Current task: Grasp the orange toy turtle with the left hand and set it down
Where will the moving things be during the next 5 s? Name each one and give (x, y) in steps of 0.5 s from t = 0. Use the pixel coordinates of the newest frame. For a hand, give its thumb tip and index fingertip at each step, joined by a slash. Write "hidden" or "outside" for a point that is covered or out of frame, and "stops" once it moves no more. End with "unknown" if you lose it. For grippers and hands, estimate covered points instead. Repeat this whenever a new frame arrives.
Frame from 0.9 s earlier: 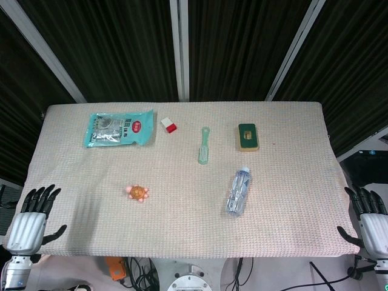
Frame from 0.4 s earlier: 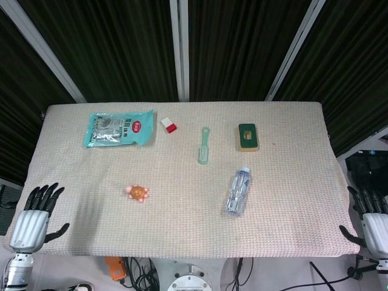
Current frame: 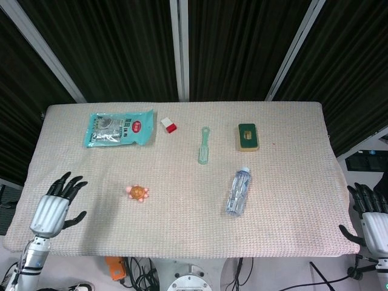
left robot hand: (85, 212)/(87, 182) (122, 205)/(129, 177) (132, 203)/(142, 178) (136, 199)/(142, 184) (135, 198)/(139, 189) (136, 198)/(138, 189) (132, 200)/(136, 188) (133, 199)/(135, 189) (133, 197)/(133, 190) (132, 200)/(138, 183) (132, 202)/(138, 185)
right robot hand: (340, 226)/(348, 186) (343, 226)/(352, 187) (344, 226)/(353, 187) (346, 226)/(355, 187) stops

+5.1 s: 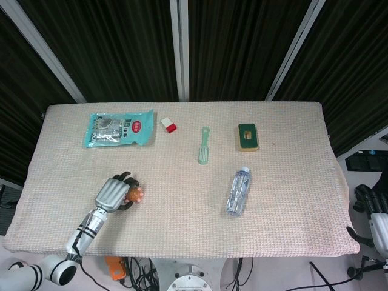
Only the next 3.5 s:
left robot hand: (132, 202)/(138, 186) (133, 202)/(133, 193) (132, 204)/(135, 190) (132, 203)/(138, 188) (134, 200)/(136, 190) (135, 198)/(134, 192) (133, 199)/(135, 183) (130, 201)/(139, 169)

